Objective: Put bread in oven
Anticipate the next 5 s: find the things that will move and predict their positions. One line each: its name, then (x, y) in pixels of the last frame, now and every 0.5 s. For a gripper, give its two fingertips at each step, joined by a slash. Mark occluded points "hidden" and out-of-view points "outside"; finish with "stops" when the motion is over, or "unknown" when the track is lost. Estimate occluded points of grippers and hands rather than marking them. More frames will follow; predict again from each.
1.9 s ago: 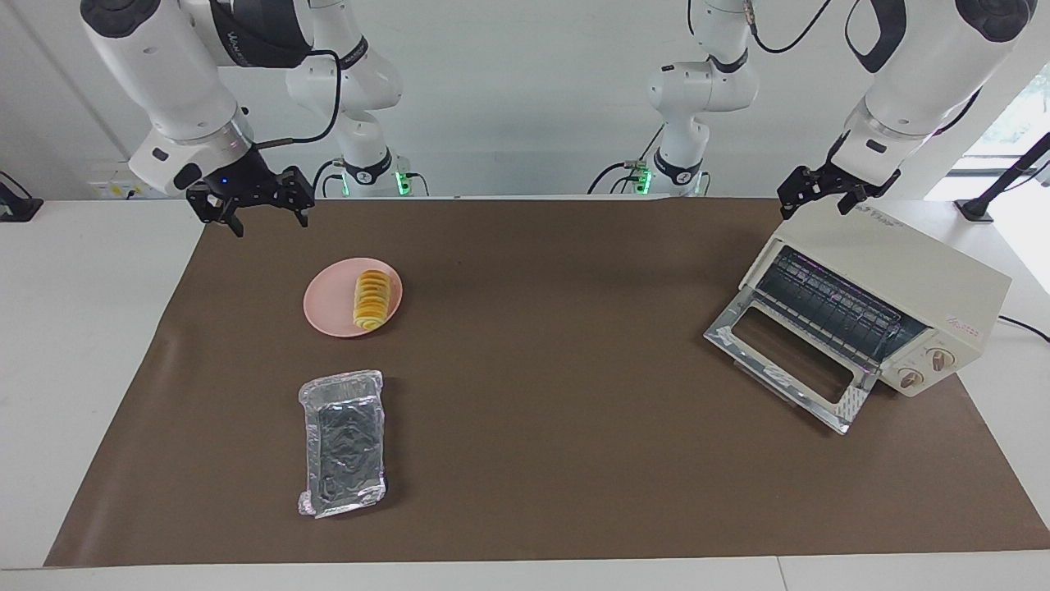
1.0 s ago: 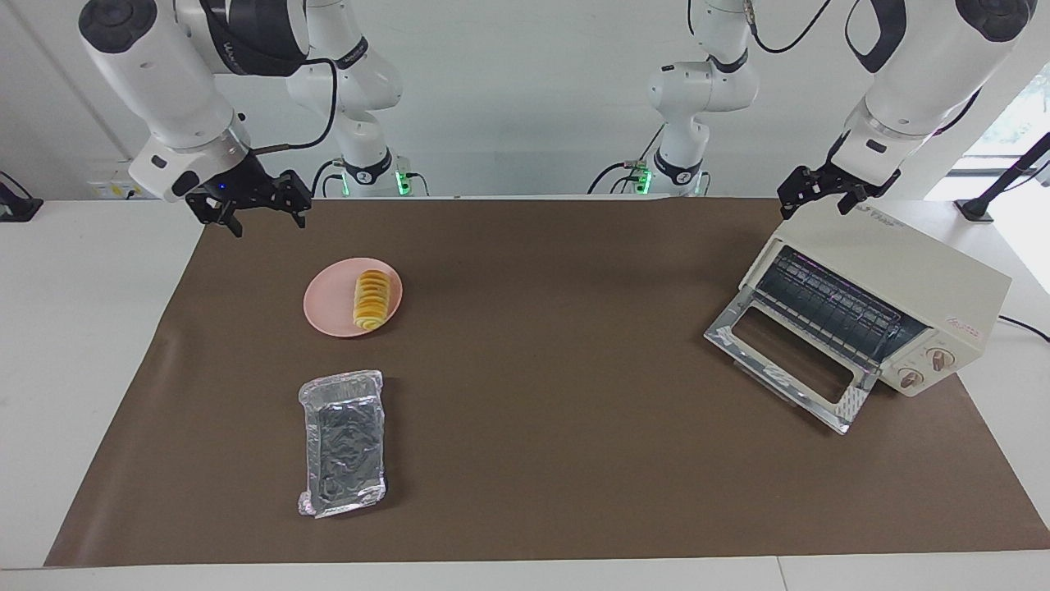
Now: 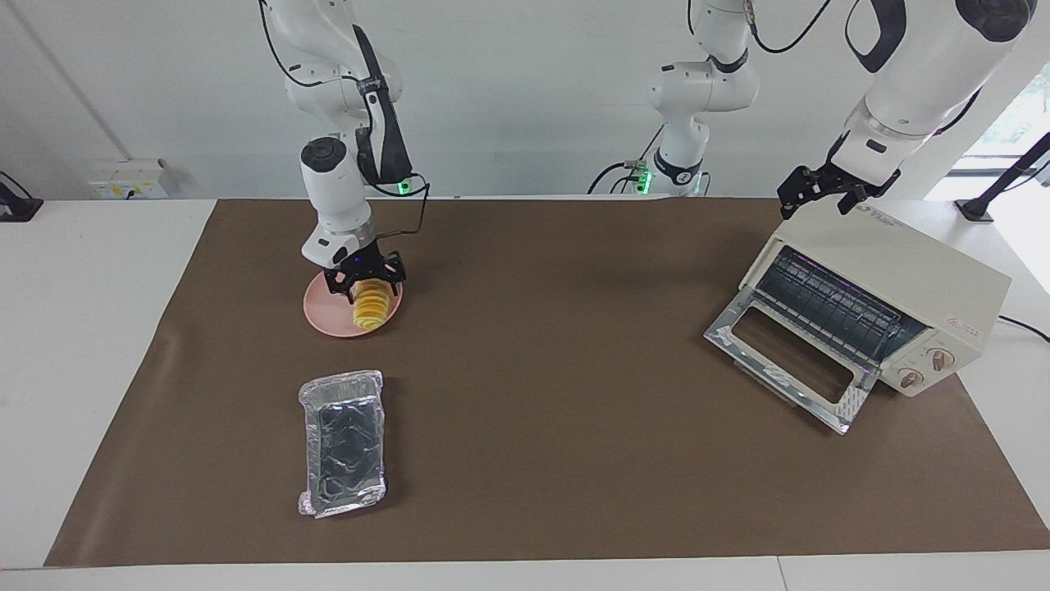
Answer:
ridged yellow bread: (372, 297) (359, 301) (345, 340) (343, 411) (349, 438) (353, 440) (353, 440) (352, 429) (454, 371) (575, 324) (592, 316)
foil tray: (343, 443) (343, 443) (343, 443) (343, 443) (343, 443) (343, 443) (343, 443) (347, 432) (453, 372) (578, 322) (594, 314)
robot's right gripper: (353, 302)/(394, 295) (358, 305)/(373, 303) (340, 319)/(347, 318) (337, 423)/(345, 421) (336, 448)/(349, 444) (296, 439)/(348, 426) (281, 459)/(326, 445) (309, 449)/(311, 448) (385, 380)/(386, 380) (570, 314)/(571, 314) (557, 316)/(559, 316)

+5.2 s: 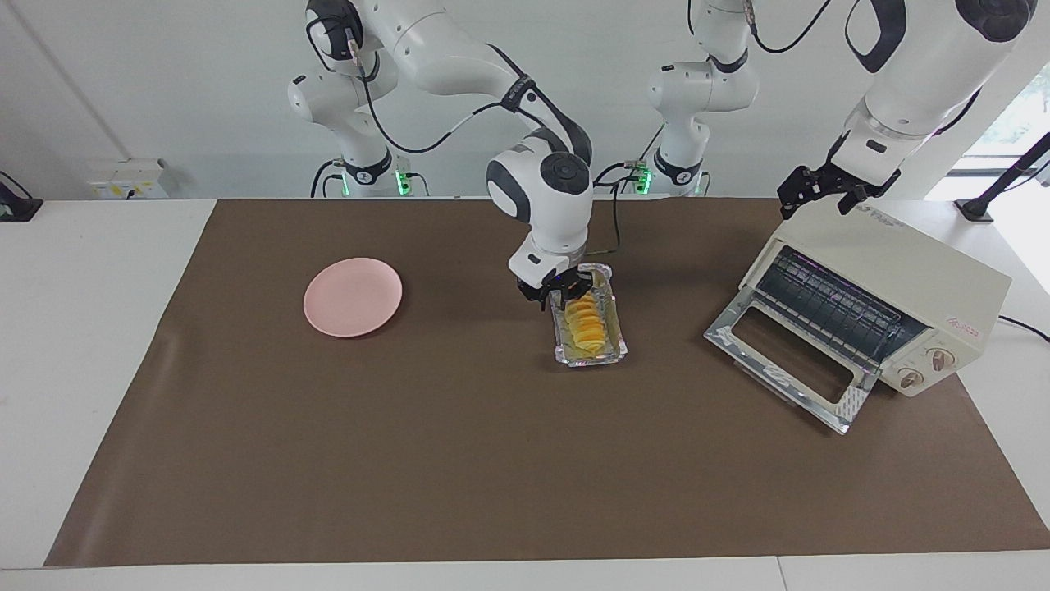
ridged yellow bread: (582, 317) (582, 317) (582, 317) (582, 317) (582, 317) (579, 314) (579, 305) (647, 309) (739, 316) (767, 314) (795, 311)
foil tray: (584, 315) (584, 315) (584, 315) (584, 315) (584, 315) (583, 312) (585, 305) (649, 308) (743, 314) (772, 314) (799, 311)
robot's left gripper: (789, 215)/(842, 209) (789, 215)/(842, 209) (731, 225)/(785, 221) (612, 285)/(661, 282) (547, 324)/(591, 321) (522, 309)/(560, 305) (552, 308)/(554, 308) (603, 316)/(604, 316) (715, 339)/(715, 339) (752, 334)/(752, 334) (782, 333)/(782, 332)
robot's right gripper: (543, 309)/(560, 309) (386, 311)/(442, 309) (238, 279)/(302, 272) (216, 212)/(278, 207) stops

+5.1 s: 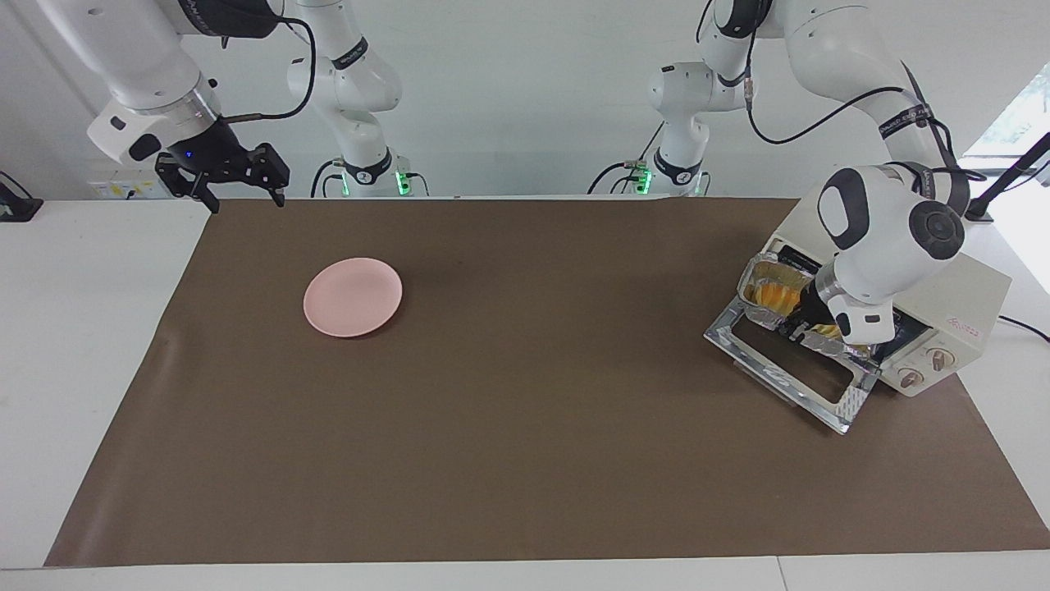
ridged yellow bread: (799, 310) (814, 319) (824, 313) (825, 304) stops
foil tray: (804, 310) (821, 320) (829, 315) (830, 308) (831, 306) stops
robot's left gripper: (784, 333)/(784, 332) (801, 346)/(802, 345) (812, 332)/(812, 331) (801, 320)/(801, 319) (804, 317)/(804, 316) (807, 320)/(808, 319) (804, 324)/(812, 317) (795, 340)/(827, 313) (799, 346)/(835, 320) (814, 300)/(860, 280) (795, 223)/(847, 215)

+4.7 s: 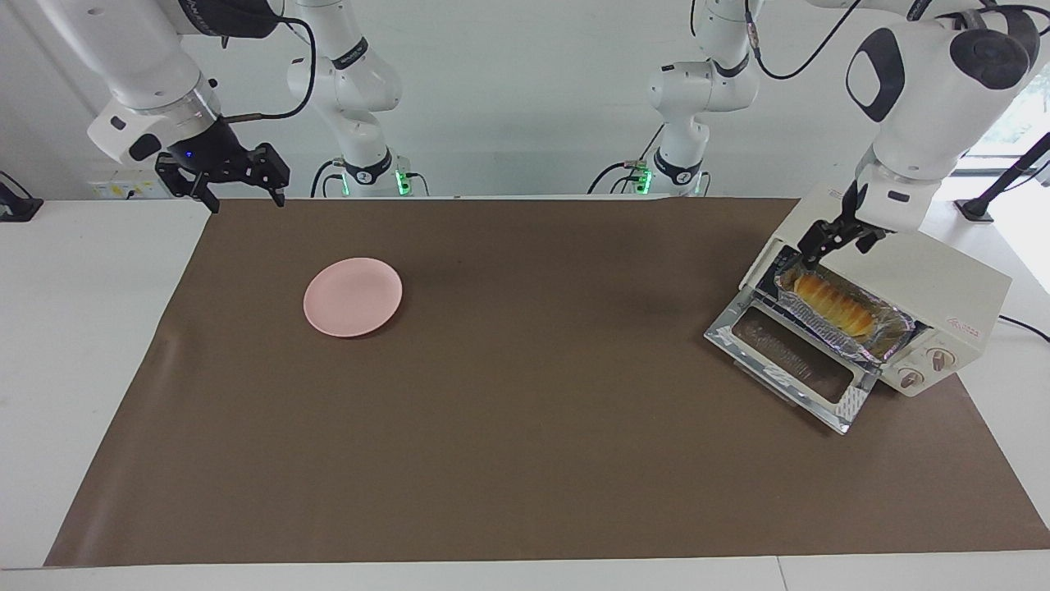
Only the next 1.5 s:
robot's left gripper: (813, 266)/(862, 250) (787, 211)/(840, 205) (784, 202)/(838, 197) (780, 214)/(833, 209)

